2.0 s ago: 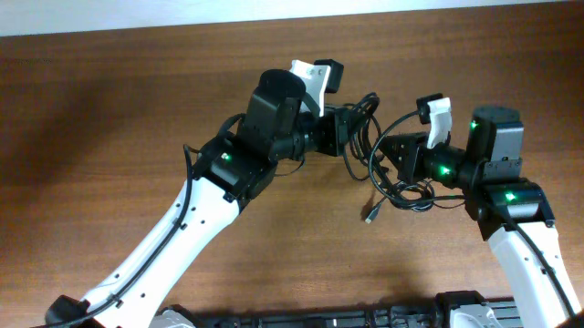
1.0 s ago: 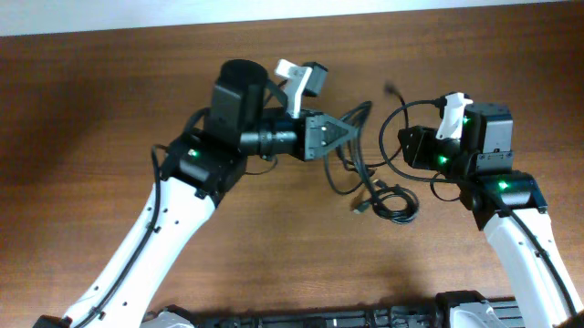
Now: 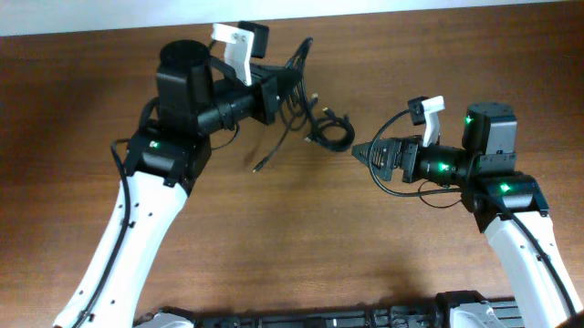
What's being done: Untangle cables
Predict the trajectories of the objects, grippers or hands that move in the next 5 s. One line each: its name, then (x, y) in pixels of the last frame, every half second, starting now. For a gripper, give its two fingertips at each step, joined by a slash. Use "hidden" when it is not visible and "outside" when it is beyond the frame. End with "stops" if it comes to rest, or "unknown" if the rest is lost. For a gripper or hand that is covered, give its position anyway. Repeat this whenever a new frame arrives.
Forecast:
tangled black cables: (308, 111) (316, 102) (321, 106) (338, 100) (338, 104) (326, 116) (322, 101) (310, 100) (299, 111) (301, 113) (308, 123)
robot's left gripper: (299, 74)/(299, 74) (296, 58)/(296, 58) (305, 62)/(305, 62) (303, 46)/(303, 46) (326, 60)/(326, 60) (300, 125)/(301, 125) (237, 122)/(285, 144) (323, 116)/(348, 168) (332, 117)/(342, 150) (341, 125)/(346, 144) (344, 133)/(344, 134)
robot's right gripper: (355, 150)/(375, 147) (356, 130)/(374, 142) (354, 119)/(367, 137) (357, 121)/(369, 145) (369, 125)/(369, 126) (373, 122)/(373, 122) (377, 113)/(377, 113) (357, 104)/(357, 104) (352, 114)/(352, 114) (351, 117)/(351, 117) (353, 109)/(352, 119)

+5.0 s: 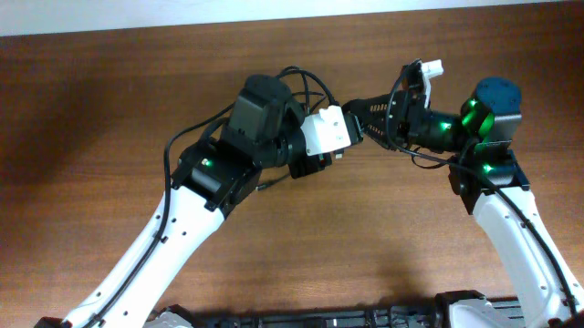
tangled black cables: (308, 123) (311, 127) (314, 131) (318, 135) (321, 136) (324, 137) (327, 138) (327, 138) (325, 150) stops
robot's left gripper: (344, 133)/(344, 134) (333, 121)/(333, 122) (341, 105)/(341, 105) (339, 90)/(339, 90) (321, 84)/(321, 84) (345, 101)/(345, 101) (365, 116)/(365, 116) (365, 111)/(372, 117) (324, 124)/(331, 127) (318, 120)/(342, 132) (326, 127)/(347, 135)
robot's right gripper: (353, 109)/(352, 119) (355, 106)/(357, 113) (353, 111)/(354, 115) (351, 107)/(357, 121) (353, 101)/(353, 124) (354, 104)/(353, 117) (354, 110)/(354, 110) (354, 110)/(354, 110) (356, 99)/(356, 99) stops

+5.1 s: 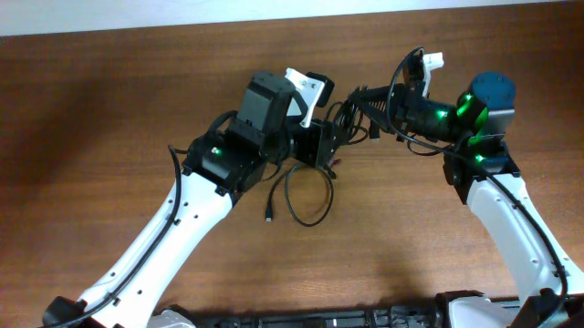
tangled black cables: (324, 153) (323, 148) (312, 135) (323, 155) (318, 153) (314, 146) (307, 134) (313, 137) (318, 141) (322, 148) (324, 152)
robot's left gripper: (325, 126)/(346, 135) (324, 124)/(343, 131) (299, 109)/(318, 115) (305, 119)/(329, 134) (306, 116)/(336, 150) (346, 137)/(347, 139) (319, 106)/(320, 108) (345, 113)/(346, 115) (351, 118)/(352, 120) (362, 121)/(365, 129) (345, 120)/(350, 134)

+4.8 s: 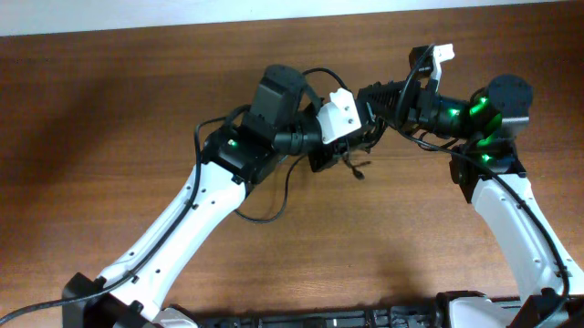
tangled black cables: (324, 153) (324, 151) (324, 151) (324, 148) (318, 143) (318, 144) (308, 135) (300, 129) (294, 134) (287, 144) (311, 155)
robot's left gripper: (364, 127)/(368, 142) (347, 122)/(354, 147) (340, 102)/(359, 138) (353, 113)/(367, 137) (331, 97)/(350, 121) (353, 104)/(369, 125) (355, 108)/(355, 108) (318, 96)/(318, 96) (302, 102)/(303, 103) (299, 104)/(299, 104) (348, 125)/(349, 126)
robot's right gripper: (360, 97)/(360, 97) (360, 97)/(360, 97) (359, 100)/(359, 100) (359, 101)/(359, 101) (359, 106)/(359, 106) (358, 111)/(358, 111) (358, 107)/(358, 107) (363, 105)/(363, 106) (362, 121)/(363, 123) (361, 117)/(361, 129) (361, 114)/(360, 125)

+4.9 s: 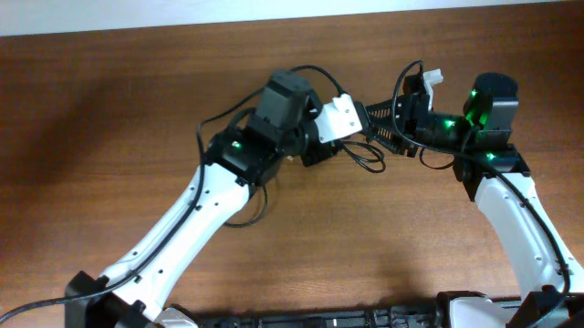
tangled black cables: (310, 157) (315, 148) (316, 137) (322, 141) (323, 141) (330, 152) (313, 143) (288, 125) (317, 129) (332, 134) (308, 138)
robot's left gripper: (345, 123)/(345, 124) (350, 108)/(350, 109) (345, 93)/(345, 93) (340, 99)/(340, 99) (346, 108)/(346, 108) (355, 112)/(355, 112) (322, 86)/(322, 86) (271, 62)/(271, 62) (317, 68)/(317, 68) (350, 67)/(350, 67) (285, 48)/(285, 48)
robot's right gripper: (361, 114)/(360, 125) (363, 115)/(362, 118) (360, 113)/(360, 116) (352, 107)/(351, 109) (352, 105)/(352, 107) (354, 111)/(355, 115) (354, 118)/(359, 127) (360, 113)/(373, 117) (369, 146)/(401, 131) (415, 143)/(455, 166) (441, 149)/(477, 176)

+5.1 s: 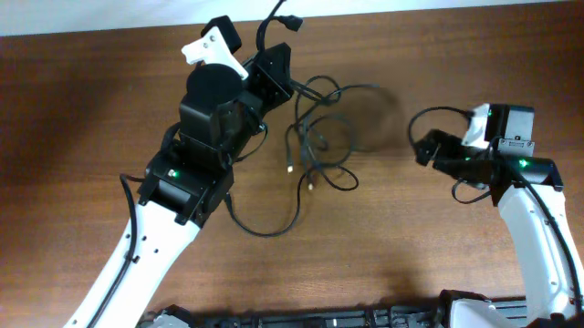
tangled black cables: (303, 138) (319, 138) (328, 153) (310, 168) (315, 179) (313, 179) (312, 179) (312, 179) (310, 179) (308, 179) (306, 177)
robot's left gripper: (285, 48)/(285, 48) (324, 57)/(324, 57) (362, 68)/(362, 68) (240, 96)/(271, 71) (189, 141)/(237, 112) (240, 136)/(290, 140) (211, 122)/(253, 134) stops
robot's right gripper: (416, 147)/(453, 163) (364, 156)/(382, 141) (337, 136)/(341, 130) (343, 151)/(343, 151) (353, 158)/(379, 157) (360, 153)/(390, 166) (358, 140)/(385, 154) (348, 146)/(370, 161) (344, 143)/(364, 156) (333, 135)/(352, 142) (335, 141)/(356, 148)

